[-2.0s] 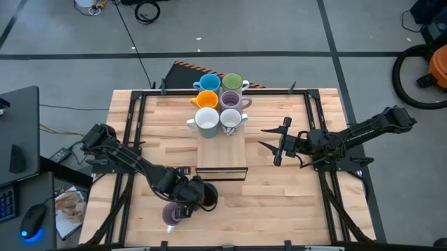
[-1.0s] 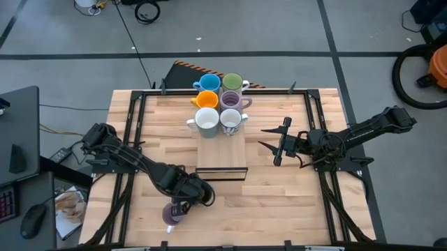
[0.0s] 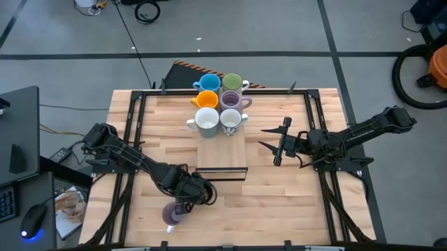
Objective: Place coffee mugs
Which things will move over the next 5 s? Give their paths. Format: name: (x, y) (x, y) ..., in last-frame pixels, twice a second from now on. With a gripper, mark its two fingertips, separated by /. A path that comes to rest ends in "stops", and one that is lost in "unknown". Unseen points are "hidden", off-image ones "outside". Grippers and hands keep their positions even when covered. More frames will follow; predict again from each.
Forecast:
dark gray mug with brown interior: (201, 191) (203, 191) (203, 191) (205, 190) (209, 189) (215, 189) (218, 183) (217, 172) (217, 161) (209, 151) (208, 151)
robot's left gripper: (187, 189)/(188, 195) (187, 189)/(188, 196) (190, 190)/(190, 197) (193, 191)/(193, 194) (195, 190)/(195, 193) (201, 188)/(201, 191) (210, 187)/(209, 190) (208, 167)/(208, 170) (205, 159)/(205, 163) (196, 150)/(196, 153) (196, 149)/(196, 152)

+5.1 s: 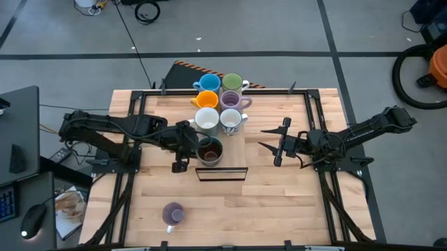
purple mug with white handle: (173, 215) (173, 215) (173, 215) (173, 215) (173, 215) (173, 215) (174, 215) (180, 212) (199, 202) (203, 200) (206, 198)
robot's left gripper: (196, 150)/(196, 152) (197, 147)/(196, 152) (195, 141)/(195, 152) (175, 156)/(177, 166) (165, 189)/(168, 198) (172, 198)/(174, 206) (171, 200)/(172, 207) (181, 201)/(182, 202) (197, 193)/(198, 194) (201, 192)/(203, 194) (201, 191)/(205, 197)

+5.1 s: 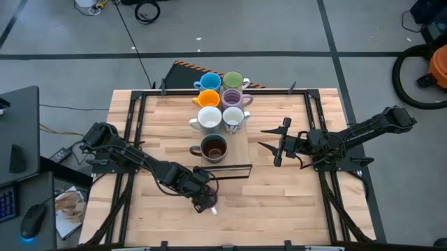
purple mug with white handle: (207, 197) (207, 196) (207, 196) (207, 196) (207, 196) (207, 196) (207, 196) (207, 196) (207, 197) (208, 202) (206, 213)
robot's left gripper: (199, 192)/(204, 198) (194, 189)/(197, 196) (189, 175)/(189, 184) (180, 166)/(178, 173) (176, 166)/(175, 173) stops
robot's right gripper: (258, 142)/(260, 131) (258, 142)/(260, 131) (259, 167)/(256, 155) (242, 171)/(241, 159) (228, 190)/(230, 178) (218, 213)/(220, 201) (212, 220)/(215, 209) (213, 218)/(217, 208) (209, 222)/(211, 211) (209, 227)/(209, 216) (212, 233)/(212, 223)

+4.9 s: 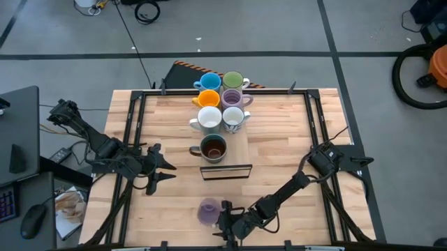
purple mug with white handle: (210, 212) (195, 215) (194, 216) (193, 216) (193, 216) (193, 216) (193, 216) (193, 216) (193, 216) (192, 216) (196, 218)
robot's left gripper: (177, 169)/(176, 176) (177, 173)/(176, 179) (174, 192)/(173, 198) (178, 196)/(177, 203) (177, 197)/(176, 207) (177, 197)/(175, 208) (177, 197)/(175, 207) (179, 194)/(178, 205) stops
robot's right gripper: (212, 234)/(211, 224) (206, 218)/(208, 210) (207, 209)/(209, 202) (209, 223)/(210, 213) (208, 225)/(209, 213) (204, 234)/(204, 221) (195, 236)/(194, 224) (200, 230)/(199, 219) (196, 219)/(195, 209) (195, 215)/(194, 209) (196, 214)/(196, 210)

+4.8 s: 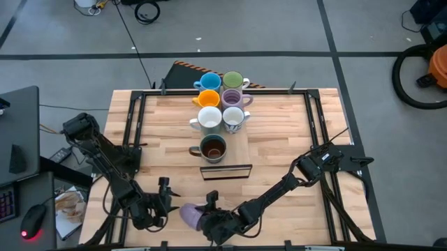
purple mug with white handle: (193, 217) (201, 222) (206, 219) (219, 213) hidden hidden hidden (243, 151) (241, 150) stops
robot's left gripper: (181, 197)/(179, 207) (179, 200)/(177, 210) (178, 201)/(175, 211) (176, 203)/(173, 214) (175, 203)/(173, 214) (175, 203)/(172, 214) (176, 202)/(173, 212) (177, 200)/(175, 211) (178, 194)/(177, 204) (180, 191)/(179, 201) (181, 190)/(180, 200)
robot's right gripper: (196, 213)/(196, 209) (201, 214)/(201, 212) (207, 210)/(207, 208) (222, 207)/(222, 205) (238, 205)/(238, 203) (245, 197)/(245, 195) (246, 168)/(246, 166) (244, 143)/(244, 142) (241, 141)/(241, 140) (239, 143)/(239, 141) (237, 144)/(237, 141)

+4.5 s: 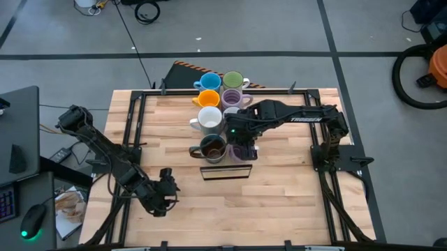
robot's left gripper: (180, 191)/(179, 201) (181, 190)/(180, 200) (181, 189)/(180, 199) (182, 187)/(181, 198) (178, 180)/(176, 191) (164, 153)/(162, 164) (164, 150)/(162, 160) (164, 156)/(160, 167) (162, 169)/(155, 177) stops
robot's right gripper: (239, 143)/(239, 141) (237, 144)/(237, 141) (235, 141)/(235, 133) (236, 135)/(236, 126) (250, 138)/(252, 130) (259, 142)/(260, 134) (270, 132)/(271, 125) (275, 128)/(276, 123) (278, 121)/(280, 116) stops

